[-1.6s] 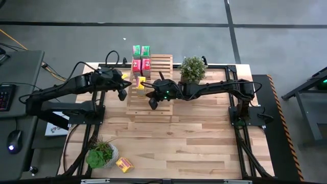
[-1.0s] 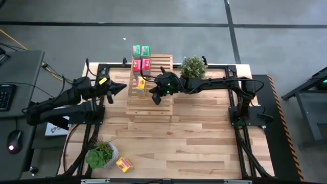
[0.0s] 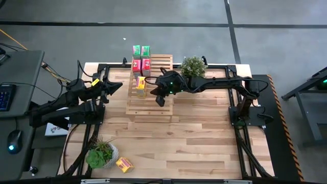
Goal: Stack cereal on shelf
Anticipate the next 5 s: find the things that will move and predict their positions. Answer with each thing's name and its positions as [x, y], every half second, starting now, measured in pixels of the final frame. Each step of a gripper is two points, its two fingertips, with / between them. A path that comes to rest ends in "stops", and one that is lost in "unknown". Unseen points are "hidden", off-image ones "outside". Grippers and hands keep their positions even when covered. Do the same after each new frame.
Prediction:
robot's left gripper: [123, 84]/[123, 84] [123, 84]/[123, 84] [123, 84]/[123, 84] [123, 84]/[123, 84] [131, 90]/[131, 90] [132, 86]/[132, 86] [131, 82]/[131, 82] [134, 82]/[134, 82] [130, 84]/[130, 84] [124, 93]/[124, 94] [128, 105]/[121, 114]
robot's right gripper: [151, 92]/[151, 92] [148, 87]/[148, 87] [146, 88]/[146, 88] [144, 88]/[144, 88] [145, 90]/[145, 90] [144, 93]/[144, 93] [142, 94]/[142, 94] [142, 95]/[142, 95] [145, 94]/[145, 94] [172, 95]/[172, 95] [186, 94]/[186, 94]

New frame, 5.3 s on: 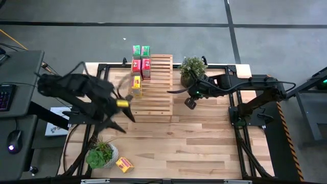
yellow cereal box: [125, 165] [125, 165] [125, 165] [125, 165] hidden hidden [142, 140] [146, 129] [153, 110] [161, 91] [158, 89]
robot's left gripper: [134, 122]/[126, 132] [127, 158]/[118, 168] [125, 163]/[118, 173] [127, 161]/[120, 170] [126, 160]/[120, 169] [127, 162]/[121, 169] [128, 158]/[126, 163] [153, 96]/[152, 101] [157, 87]/[158, 92] [156, 86]/[157, 90] [146, 84]/[148, 88]

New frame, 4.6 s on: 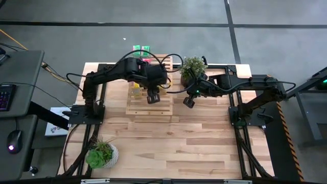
yellow cereal box: [162, 87] [157, 89] [152, 90] [150, 91] stops
robot's left gripper: [156, 85]/[157, 90] [147, 84]/[148, 88] [147, 85]/[148, 90] [148, 83]/[150, 90] [152, 75]/[153, 83] [138, 85]/[138, 86] [127, 88]/[127, 88] [113, 76]/[113, 76] [117, 75]/[117, 75] [120, 76]/[120, 76] [120, 76]/[120, 76]
robot's right gripper: [185, 89]/[185, 89] [185, 88]/[185, 88] [184, 87]/[184, 87] [184, 87]/[184, 87] [182, 87]/[182, 87] [174, 102]/[174, 102] [158, 104]/[158, 104] [157, 93]/[157, 93] [156, 87]/[156, 87] [156, 82]/[156, 82] [163, 92]/[163, 92]

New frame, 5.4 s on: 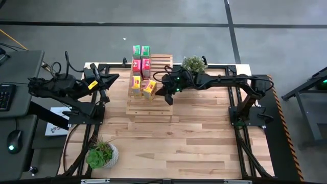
robot's left gripper: [120, 75]/[120, 75] [120, 75]/[120, 75] [120, 75]/[120, 75] [120, 75]/[120, 75] [120, 75]/[120, 75] [120, 75]/[120, 75] [121, 79]/[121, 79] [117, 86]/[117, 86] [120, 94]/[120, 94] [127, 100]/[127, 100] [130, 101]/[130, 101]
robot's right gripper: [155, 94]/[155, 94] [154, 88]/[154, 88] [160, 98]/[160, 98] [153, 99]/[153, 99] [149, 95]/[149, 95] [153, 97]/[153, 97] [169, 89]/[169, 89] [173, 84]/[173, 84] [174, 87]/[174, 87] [186, 91]/[186, 91] [203, 89]/[203, 89]

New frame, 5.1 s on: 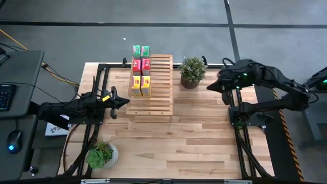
robot's right gripper: [206, 88]/[206, 88] [206, 98]/[206, 98] stops

